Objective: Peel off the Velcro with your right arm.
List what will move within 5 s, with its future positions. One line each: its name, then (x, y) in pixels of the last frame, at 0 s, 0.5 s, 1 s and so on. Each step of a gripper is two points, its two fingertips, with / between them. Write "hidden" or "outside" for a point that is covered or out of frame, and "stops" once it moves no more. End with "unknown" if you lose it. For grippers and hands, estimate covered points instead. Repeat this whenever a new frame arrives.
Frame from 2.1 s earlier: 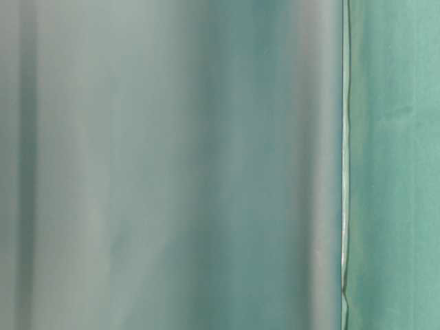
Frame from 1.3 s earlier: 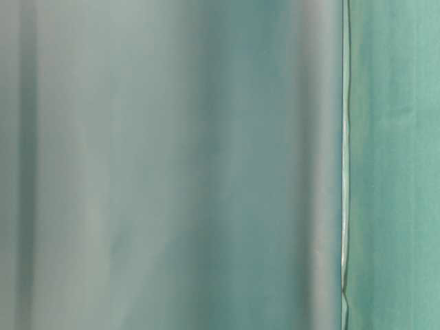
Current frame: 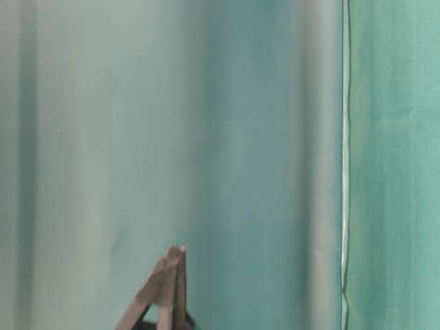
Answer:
left gripper: (181, 247)/(175, 247) (219, 211)/(212, 207) (266, 244)/(255, 230) (357, 211)/(332, 203) (428, 186)/(399, 183) (439, 172)/(439, 172) (439, 173)/(439, 172) (439, 175)/(439, 172) (439, 170)/(439, 169) (426, 158)/(424, 155) (344, 173)/(337, 165)

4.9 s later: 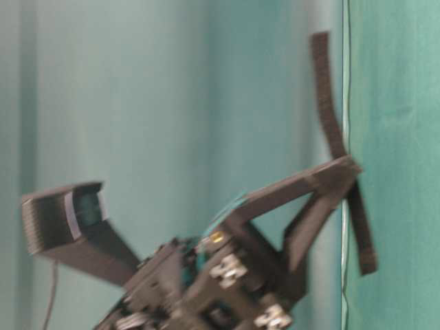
black Velcro strap bundle: (340, 154) (257, 195) (218, 199) (188, 212) (186, 217) (191, 220) (194, 221) (196, 222) stops
left gripper: (358, 166)/(351, 158) (277, 207)/(268, 198) (228, 200)/(226, 196) (184, 203)/(199, 208) (180, 206)/(198, 212) (186, 209)/(204, 215) (189, 210)/(207, 216) (191, 210)/(209, 216) stops
right gripper: outside outside outside (127, 81)/(182, 65) (131, 104)/(184, 95) (140, 123)/(194, 117) (148, 129)/(196, 124) (153, 138)/(198, 133) (148, 141)/(179, 137) (150, 144)/(167, 143) (153, 146)/(160, 146)

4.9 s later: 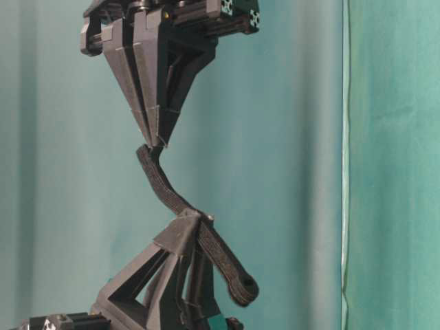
black Velcro strap bundle: (197, 223) (196, 223) (193, 220) (188, 214) (180, 203) (166, 193) (145, 190) (151, 187) (154, 189) (156, 191) (157, 192)
left gripper: (192, 212)/(210, 218) (192, 211)/(210, 218) (188, 210)/(207, 216) (183, 207)/(202, 213) (174, 195)/(193, 200) (159, 187)/(177, 190) (134, 187)/(153, 189) (141, 183)/(159, 185) (142, 182)/(161, 184) stops
right gripper: (153, 146)/(160, 146) (154, 147)/(161, 146) (160, 148)/(168, 147) (172, 149)/(180, 149) (178, 150)/(186, 149) (181, 151)/(189, 149) (178, 151)/(185, 149) (180, 172)/(188, 170) (190, 187)/(197, 185) (199, 200)/(206, 199) (202, 206)/(210, 205)

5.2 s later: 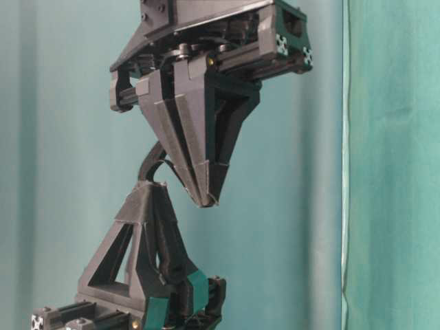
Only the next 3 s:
black Velcro strap bundle: (157, 192) (157, 188) (153, 186) (149, 184) (147, 195) (145, 209) (142, 224)
left gripper: (144, 181)/(163, 184) (145, 181)/(163, 184) (142, 182)/(161, 184) (142, 185)/(161, 187) (140, 197)/(159, 199) (137, 212)/(156, 214) (134, 227)/(153, 228)
right gripper: (202, 206)/(210, 205) (210, 195)/(219, 193) (214, 183)/(240, 177) (206, 150)/(239, 142) (201, 117)/(232, 108) (195, 98)/(224, 89) (188, 79)/(215, 71)

